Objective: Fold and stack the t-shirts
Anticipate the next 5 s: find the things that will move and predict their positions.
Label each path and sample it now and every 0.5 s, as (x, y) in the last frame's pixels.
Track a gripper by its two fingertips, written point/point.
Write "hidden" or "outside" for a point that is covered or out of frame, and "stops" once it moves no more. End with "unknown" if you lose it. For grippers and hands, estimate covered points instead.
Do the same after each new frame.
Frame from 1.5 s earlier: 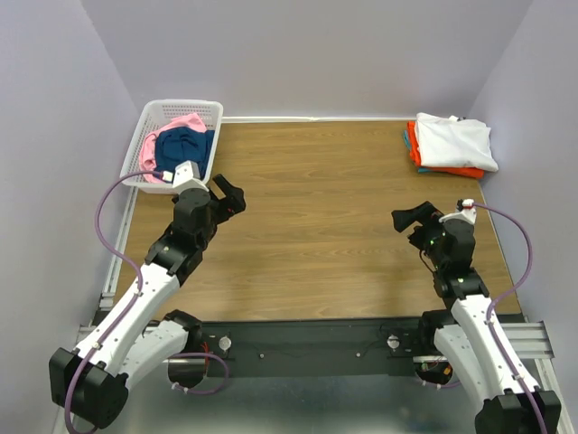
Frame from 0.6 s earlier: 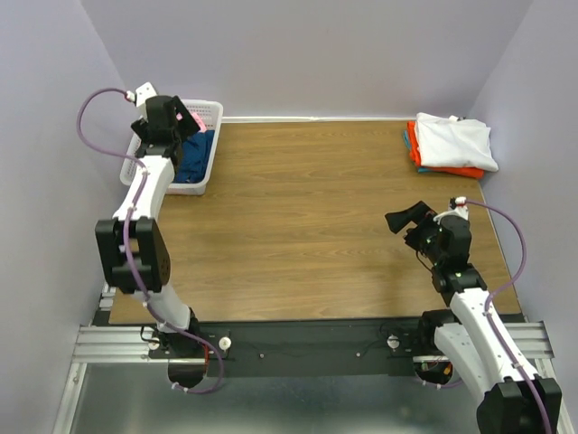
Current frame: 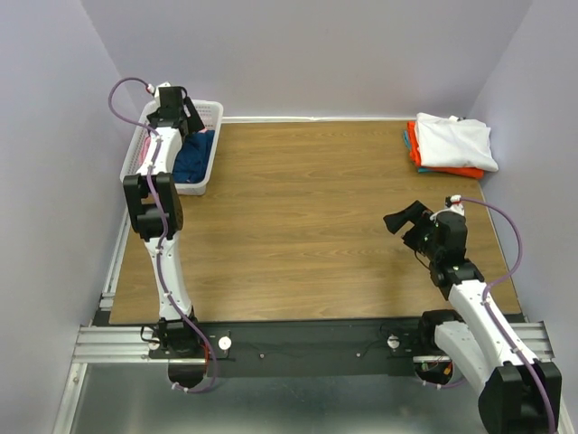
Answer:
dark blue printed t-shirt: (183, 153) (183, 151) (183, 150) (214, 165) (267, 204) (313, 237) (313, 237) (313, 237) (313, 237) (312, 234) (308, 229)
robot's left gripper: (170, 139)/(193, 127) (178, 143)/(182, 141) (178, 133)/(178, 133) (188, 63)/(188, 63) (288, 88)/(288, 88) (259, 159)/(289, 158) (259, 235)/(286, 233) (303, 285)/(329, 292) (314, 289)/(324, 291) (289, 275)/(289, 275) (245, 213)/(245, 213)
robot's right gripper: (387, 217)/(406, 231) (386, 218)/(406, 232) (386, 218)/(406, 232) (389, 215)/(409, 229) (392, 211)/(412, 225) (398, 213)/(418, 229) (395, 216)/(416, 231) (393, 218)/(414, 232) (391, 218)/(412, 233) (385, 222)/(406, 235) (358, 225)/(380, 232)

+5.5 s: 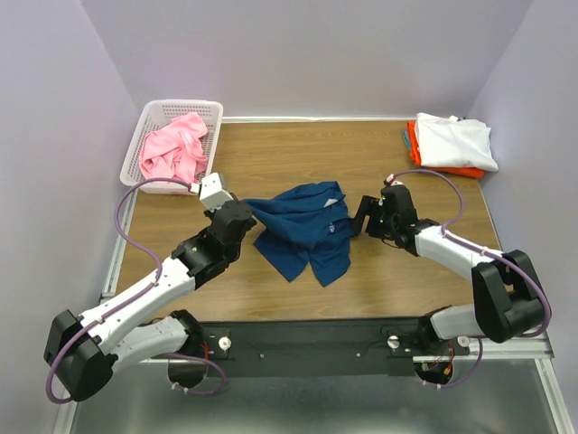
dark blue printed t-shirt: (307, 228) (306, 228) (312, 221) (327, 184) (323, 136) (310, 138) (308, 107) (313, 121) (320, 188) (322, 205) (322, 205)
robot's left gripper: (242, 205)/(242, 205) (242, 209)/(242, 209) (247, 199)/(247, 199) (235, 146)/(235, 146) (184, 82)/(184, 82) (185, 49)/(185, 49) outside (215, 112)/(215, 112) (248, 242)/(267, 240) (246, 233)/(266, 228) (278, 208)/(300, 205)
robot's right gripper: (351, 224)/(372, 229) (353, 230)/(358, 232) (354, 213)/(354, 213) (387, 142)/(387, 142) (458, 72)/(458, 72) (436, 34)/(436, 34) (414, 3)/(414, 3) (412, 90)/(412, 90) (383, 228)/(396, 229) (396, 215)/(423, 227) (386, 218)/(412, 234)

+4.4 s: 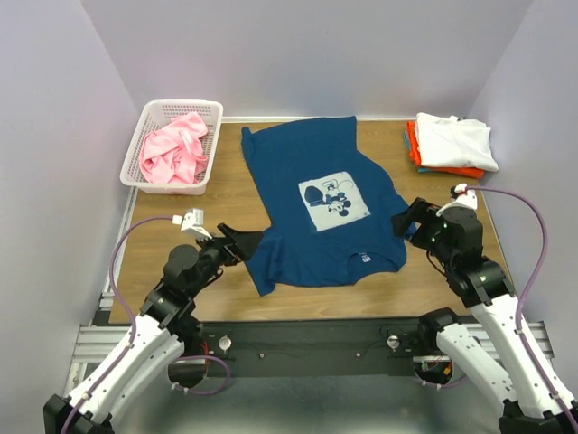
dark blue printed t-shirt: (322, 205) (322, 205) (322, 205) (319, 209) (308, 226) (308, 226) (309, 226) (315, 225) (323, 223) stops
robot's left gripper: (243, 237)/(262, 233) (269, 212)/(291, 208) (303, 219)/(322, 219) (297, 240)/(316, 241) (299, 279)/(316, 283) (293, 222)/(317, 224) (267, 180)/(291, 175) (272, 198)/(293, 194) (295, 247)/(316, 246) (275, 194)/(302, 189) (255, 203)/(284, 197)
robot's right gripper: (395, 217)/(422, 227) (385, 218)/(411, 233) (393, 214)/(415, 232) (389, 200)/(410, 218) (372, 166)/(393, 178) (365, 164)/(390, 172) (344, 238)/(369, 246) (359, 210)/(381, 222) (362, 172)/(384, 183) (367, 159)/(392, 168) (390, 184)/(416, 194)

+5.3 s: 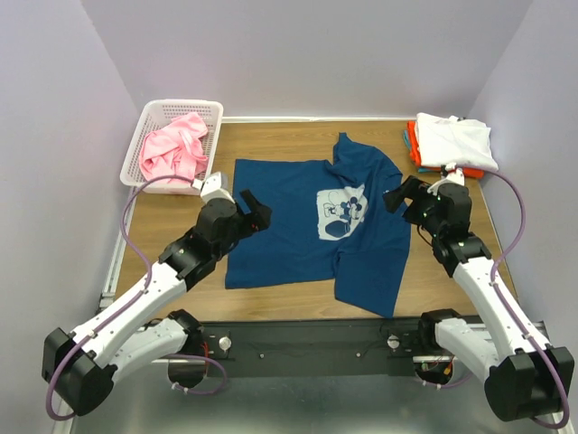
dark blue printed t-shirt: (327, 222) (327, 222) (327, 212) (327, 202) stops
robot's left gripper: (245, 219)/(270, 210) (246, 246)/(271, 239) (253, 222)/(277, 215) (249, 180)/(272, 174) (227, 168)/(239, 165) (209, 198)/(227, 189) (217, 239)/(231, 230) (227, 225)/(229, 223) (232, 229)/(232, 229) (227, 231)/(227, 231) (224, 242)/(224, 242)
robot's right gripper: (386, 194)/(410, 204) (362, 212)/(385, 221) (361, 211)/(385, 222) (362, 182)/(386, 193) (377, 177)/(402, 188) (380, 184)/(405, 194) (380, 196)/(404, 206) (380, 204)/(404, 216) (381, 240)/(405, 255) (371, 266)/(398, 281) (375, 264)/(400, 278)

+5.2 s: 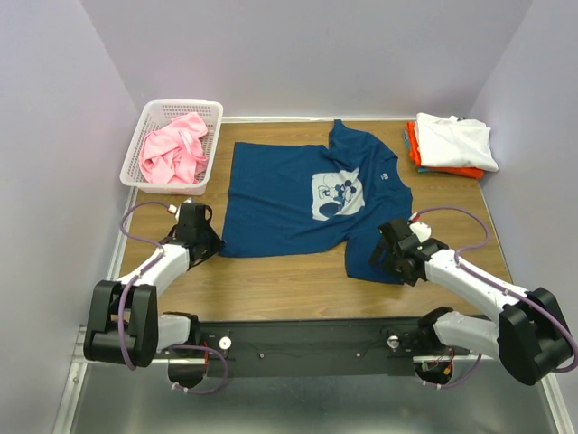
dark blue printed t-shirt: (322, 202) (322, 202) (322, 202) (322, 201) (322, 198) (320, 197) (319, 196) (317, 197) (319, 197) (320, 187) (327, 186)
robot's left gripper: (221, 245)/(223, 244) (215, 251)/(234, 237) (224, 254)/(229, 250) (227, 250)/(227, 250) (215, 229)/(215, 229) (209, 219)/(209, 219) (210, 231)/(210, 231) (219, 231)/(219, 231) (231, 233)/(231, 233) (217, 203)/(217, 203) (182, 131)/(182, 131)
robot's right gripper: (375, 263)/(400, 277) (375, 263)/(401, 276) (375, 263)/(402, 276) (377, 263)/(402, 275) (378, 262)/(402, 275) (380, 262)/(404, 276) (382, 270)/(407, 283) (389, 271)/(391, 272) (392, 250)/(392, 250) (415, 198)/(415, 198) (472, 129)/(472, 129)

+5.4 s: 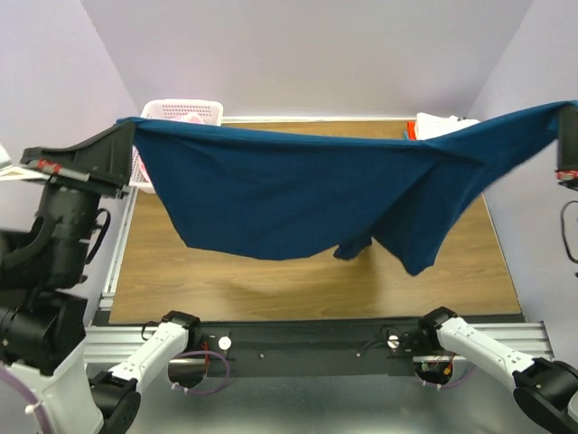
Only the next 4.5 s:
dark blue printed t-shirt: (334, 185) (333, 219) (320, 234) (321, 217) (324, 176) (327, 135) (331, 102) (335, 90) (340, 79) (343, 71)
robot's left gripper: (129, 118)/(129, 118) (131, 121)/(131, 121) (218, 146)/(218, 146) (233, 153)/(233, 153) (238, 134)/(238, 134) (199, 75)/(199, 75) (130, 59)/(130, 59) (147, 38)/(147, 38) (196, 3)/(196, 3) (214, 61)/(214, 61)
robot's right gripper: (568, 102)/(568, 102) (555, 85)/(555, 85) (411, 117)/(411, 117) (391, 139)/(391, 139) (389, 136)/(389, 136) (452, 71)/(452, 71) (561, 49)/(561, 49) (531, 27)/(531, 27) (453, 1)/(453, 1) (434, 60)/(434, 60)

